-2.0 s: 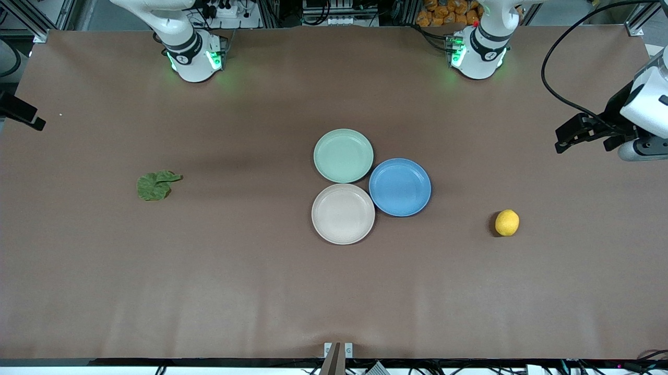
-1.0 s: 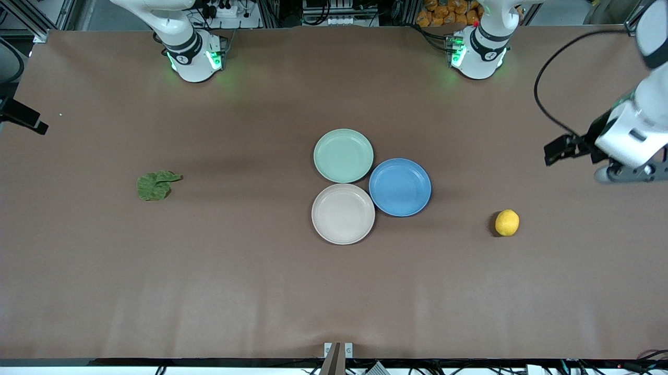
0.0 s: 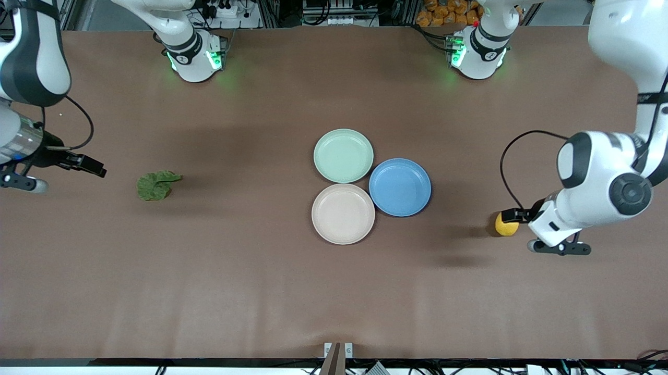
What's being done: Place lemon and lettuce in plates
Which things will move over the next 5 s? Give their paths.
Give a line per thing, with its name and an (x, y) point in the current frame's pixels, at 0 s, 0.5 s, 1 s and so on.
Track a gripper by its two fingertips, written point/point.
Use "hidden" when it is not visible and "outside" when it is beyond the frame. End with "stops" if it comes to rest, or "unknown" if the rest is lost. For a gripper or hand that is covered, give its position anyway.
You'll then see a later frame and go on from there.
yellow lemon: (507, 223) (507, 223) (507, 223) (507, 223) (507, 223) (507, 227) (507, 233) (506, 239) (478, 238) (417, 232) (364, 222)
green lettuce leaf: (158, 185) (158, 185) (158, 185) (158, 185) (158, 185) (156, 184) (154, 182) (152, 181) (152, 179) (183, 185) (228, 184)
robot's left gripper: (505, 220)/(537, 222) (502, 228)/(532, 230) (494, 229)/(523, 231) (492, 228)/(519, 229) (495, 228)/(515, 229) (499, 232)/(519, 234) (508, 239)/(530, 241) (497, 242)/(521, 246) (465, 240)/(488, 245) (405, 234)/(427, 237) (352, 226)/(373, 227)
robot's right gripper: (72, 167)/(103, 174) (95, 170)/(123, 175) (115, 176)/(139, 182) (127, 182)/(150, 187) (135, 185)/(158, 190) (143, 187)/(164, 194) (148, 190)/(157, 193) (146, 189)/(147, 189) (143, 188)/(144, 188) (175, 194)/(175, 194) (219, 192)/(220, 192)

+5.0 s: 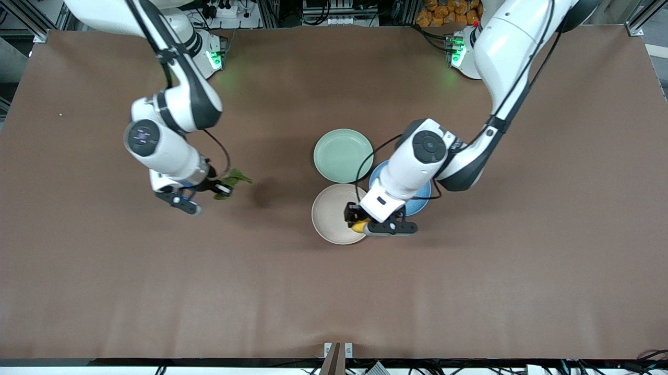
yellow lemon: (361, 222) (350, 213) stops
green lettuce leaf: (231, 184) (276, 180) (306, 162) (327, 152) (335, 156) (338, 159) stops
robot's left gripper: (350, 225)/(371, 225) (334, 215)/(353, 212) (340, 217)/(358, 213) (340, 224)/(364, 217) (355, 236)/(381, 227) (388, 235)/(418, 229) (441, 222)/(475, 218) (493, 204)/(532, 198) (527, 182)/(568, 177) (543, 172)/(584, 166) (558, 157)/(603, 152)
robot's right gripper: (223, 192)/(223, 193) (269, 190)/(269, 190) (301, 167)/(302, 168) (320, 159)/(320, 160) (328, 160)/(331, 162) (329, 153)/(346, 165) (318, 158)/(339, 175) (272, 173)/(296, 189) (213, 192)/(238, 204) (156, 201)/(183, 210) (116, 202)/(146, 207)

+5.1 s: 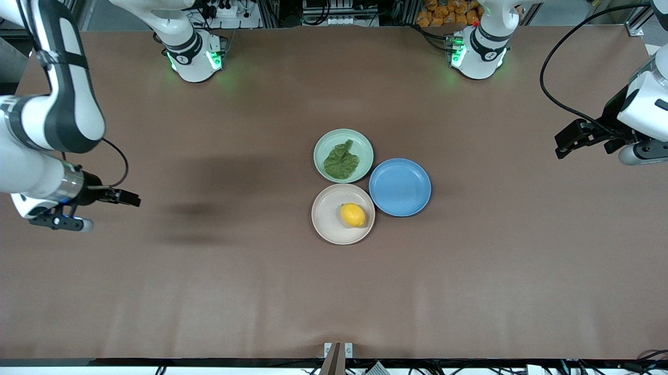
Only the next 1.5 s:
robot's right gripper: (108, 199)/(138, 203) (87, 178)/(118, 183) (49, 154)/(86, 159) (5, 135)/(47, 141)

